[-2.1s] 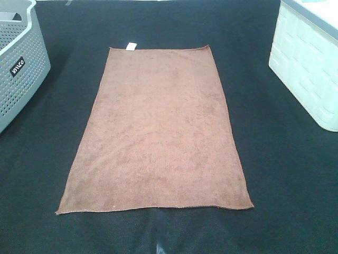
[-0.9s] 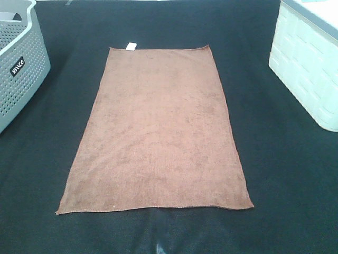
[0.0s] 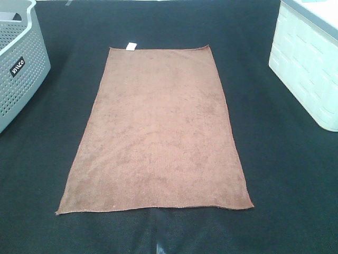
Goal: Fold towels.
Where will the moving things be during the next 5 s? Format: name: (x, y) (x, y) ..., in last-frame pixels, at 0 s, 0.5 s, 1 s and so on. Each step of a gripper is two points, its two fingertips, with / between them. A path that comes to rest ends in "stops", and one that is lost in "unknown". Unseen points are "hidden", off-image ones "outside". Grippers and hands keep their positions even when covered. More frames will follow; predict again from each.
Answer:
left gripper: outside outside outside outside outside outside outside (62, 179)/(32, 198) (73, 178)/(45, 196) (97, 174)/(66, 190) (99, 176)/(77, 187)
right gripper: outside outside outside outside outside (322, 174)/(337, 193) (291, 173)/(316, 191) (250, 173)/(285, 189) (241, 173)/(273, 188) (222, 176)/(252, 191) (221, 180)/(242, 192)

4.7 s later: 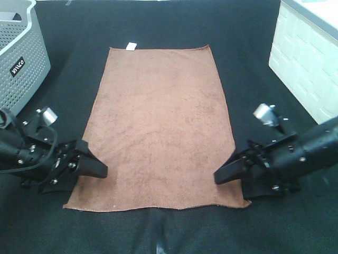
brown towel: (157, 135) (158, 134) (158, 133) (158, 143) (158, 141) (158, 112) (157, 97) (157, 85) (158, 84) (159, 88) (159, 90)
left gripper: (107, 172)/(74, 187) (96, 178)/(78, 187) (85, 183)/(82, 188) (73, 192)/(71, 197) (71, 178)/(69, 183) (94, 103)/(91, 107) (102, 58)/(99, 61) (108, 41)/(105, 44) (110, 48)/(106, 52) (115, 51)/(109, 55) (118, 59)/(97, 63)
right gripper: (215, 178)/(245, 193) (224, 182)/(241, 192) (234, 185)/(237, 190) (243, 197)/(246, 202) (244, 180)/(247, 185) (227, 96)/(230, 100) (217, 65)/(221, 69) (210, 48)/(213, 51) (209, 52)/(213, 55) (206, 53)/(221, 55) (207, 61)/(233, 61)

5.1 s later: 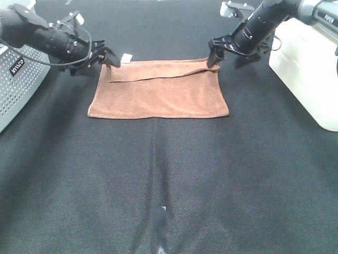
brown towel: (159, 90) (159, 90) (159, 90) (159, 90) (159, 90) (161, 90) (160, 92) (161, 104) (158, 117) (157, 109) (155, 102)
left gripper: (119, 65)/(91, 69) (106, 82)/(78, 91) (102, 91)/(74, 102) (115, 97)/(89, 108) (116, 99)/(93, 108) (110, 109)/(106, 109) (103, 111)/(100, 111) (96, 115)/(92, 115) (85, 125)/(81, 125) (87, 106)/(83, 107) (90, 90)/(87, 91)
right gripper: (209, 66)/(236, 66) (212, 72)/(241, 76) (217, 91)/(246, 97) (214, 96)/(240, 105) (212, 99)/(231, 106) (215, 107)/(218, 106) (219, 101)/(222, 100) (229, 125)/(232, 124) (235, 140)/(238, 139) (229, 114)/(233, 113) (223, 92)/(227, 91)

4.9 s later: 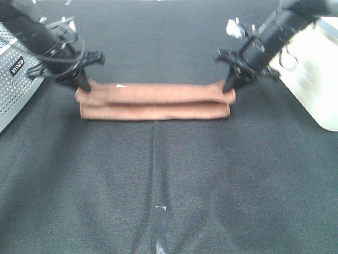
brown towel: (155, 102) (156, 102) (156, 103) (156, 103) (157, 104) (150, 103) (143, 97) (150, 94) (166, 96) (168, 98) (170, 99)
left gripper: (89, 89)/(86, 91) (98, 90)/(93, 91) (106, 89)/(74, 94) (110, 97)/(79, 104) (106, 99)/(98, 102) (96, 97)/(91, 99) (102, 71)/(97, 72) (132, 60)/(127, 61) (169, 62)/(161, 66) (163, 36)/(142, 47) (147, 20)/(118, 36)
right gripper: (224, 91)/(228, 91) (216, 97)/(221, 97) (206, 94)/(235, 101) (206, 93)/(238, 101) (206, 93)/(238, 101) (206, 93)/(238, 101) (206, 93)/(239, 101) (207, 90)/(240, 98) (206, 82)/(240, 91) (195, 69)/(230, 83) (167, 58)/(199, 77)

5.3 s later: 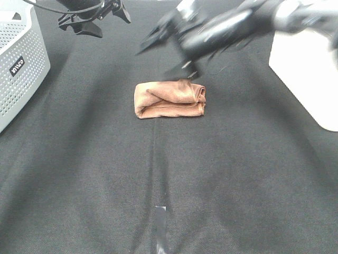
left gripper: (129, 22)/(101, 36) (129, 27)/(101, 41) (128, 30)/(98, 43) (106, 16)/(71, 22) (66, 14)/(33, 15) (22, 26)/(0, 29) outside outside outside outside outside
right gripper: (137, 53)/(166, 75) (163, 70)/(188, 90) (182, 70)/(209, 86) (201, 48)/(234, 62) (231, 41)/(271, 54) (267, 49)/(312, 62) outside outside outside outside outside

